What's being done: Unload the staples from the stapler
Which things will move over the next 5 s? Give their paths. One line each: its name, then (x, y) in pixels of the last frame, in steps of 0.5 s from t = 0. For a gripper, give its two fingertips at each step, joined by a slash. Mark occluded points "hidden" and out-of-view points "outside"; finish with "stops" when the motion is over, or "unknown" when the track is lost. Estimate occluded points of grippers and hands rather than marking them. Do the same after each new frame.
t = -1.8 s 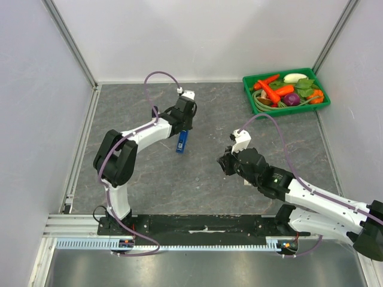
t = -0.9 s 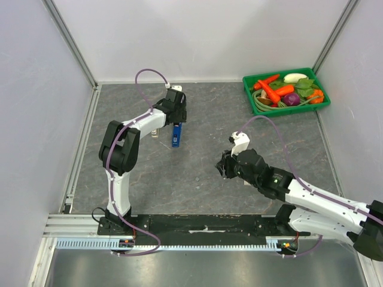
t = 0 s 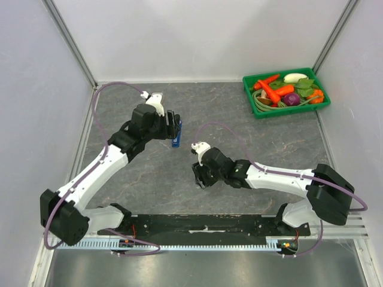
robot's left gripper: (165, 128)/(179, 128) (160, 141)/(173, 142) (159, 146)/(172, 148) stops
robot's right gripper: (196, 182)/(203, 176) (196, 185)/(203, 178) (194, 190)/(201, 183) (194, 193)/(201, 183) (195, 194)/(199, 185) (195, 190)/(200, 183) (195, 189)/(198, 185) (196, 187)/(197, 186) (199, 185)/(199, 185) stops

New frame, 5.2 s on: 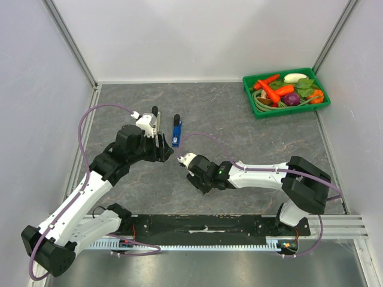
robot's right gripper: (198, 190)/(202, 185) (196, 193)/(201, 188) (198, 190)/(199, 188) (203, 183)/(204, 182) (236, 160)/(237, 160) (246, 166)/(247, 166) (249, 173)/(250, 173) (248, 176)/(250, 176) (244, 174)/(252, 174) (216, 168)/(225, 166) (199, 179)/(208, 172)

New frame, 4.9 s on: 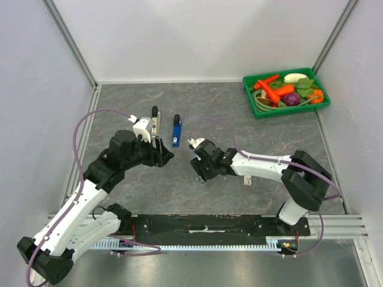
robot's right gripper: (200, 179)/(209, 172) (193, 184)/(201, 176) (194, 180)/(200, 175) (198, 177)/(199, 175) (210, 170)/(211, 169) (241, 169)/(243, 169) (247, 172)/(248, 172) (248, 175)/(249, 175) (245, 175)/(252, 176) (247, 175)/(255, 177) (247, 179)/(254, 182)

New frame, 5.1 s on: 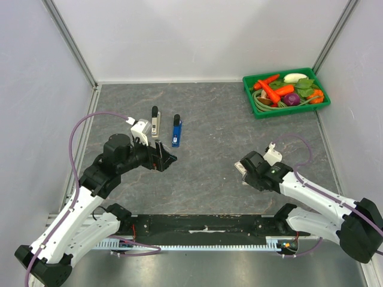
robot's left gripper: (161, 152)/(176, 157) (162, 152)/(177, 157) (162, 152)/(177, 157) (162, 152)/(177, 157) (162, 152)/(177, 157) (162, 152)/(177, 157) (163, 152)/(178, 157) (181, 155)/(195, 158) (214, 139)/(227, 142) (226, 146)/(235, 149) (251, 148)/(257, 153)
robot's right gripper: (246, 179)/(253, 183) (247, 183)/(253, 187) (247, 182)/(253, 186) (246, 181)/(252, 186) (246, 182)/(252, 186) (248, 183)/(250, 184) (252, 183)/(252, 183) (254, 180)/(254, 180) (254, 179)/(254, 179) (255, 182)/(255, 182) (256, 185)/(256, 185)

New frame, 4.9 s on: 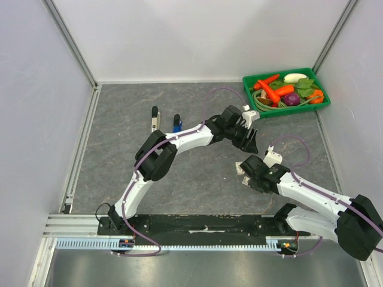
white staple box sleeve: (240, 168) (240, 168) (238, 171) (237, 172) (237, 172) (236, 172) (236, 172) (236, 172) (235, 174) (233, 175) (233, 176)
staple box inner tray: (248, 181) (248, 181) (248, 180) (247, 178) (252, 171) (252, 169) (249, 167) (246, 170) (239, 174) (238, 176) (237, 178)
robot's left gripper: (250, 148)/(257, 153) (250, 160)/(255, 164) (240, 165)/(245, 169) (231, 169)/(236, 174) (222, 169)/(227, 173) (222, 174)/(223, 175) (226, 174)/(226, 174) stops
robot's right gripper: (256, 185)/(256, 185) (255, 185)/(255, 185) (256, 186)/(256, 186) (255, 181)/(255, 181) (261, 171)/(261, 171) (260, 170)/(260, 170) (255, 169)/(255, 169) (254, 171)/(254, 171) (253, 175)/(253, 175) (252, 179)/(252, 179) (252, 181)/(252, 181)

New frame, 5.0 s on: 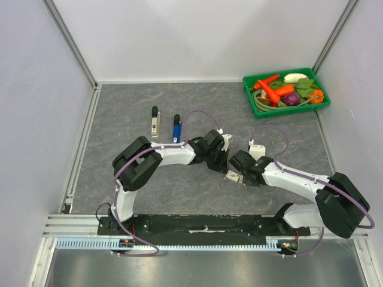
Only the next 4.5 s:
robot's right gripper: (252, 181)/(252, 181) (252, 181)/(252, 181) (251, 181)/(251, 181) (249, 180)/(249, 180) (241, 178)/(241, 178) (241, 178)/(244, 178) (246, 177)/(250, 178) (251, 179)/(251, 179) (247, 179)/(247, 179) (243, 178)/(243, 178)

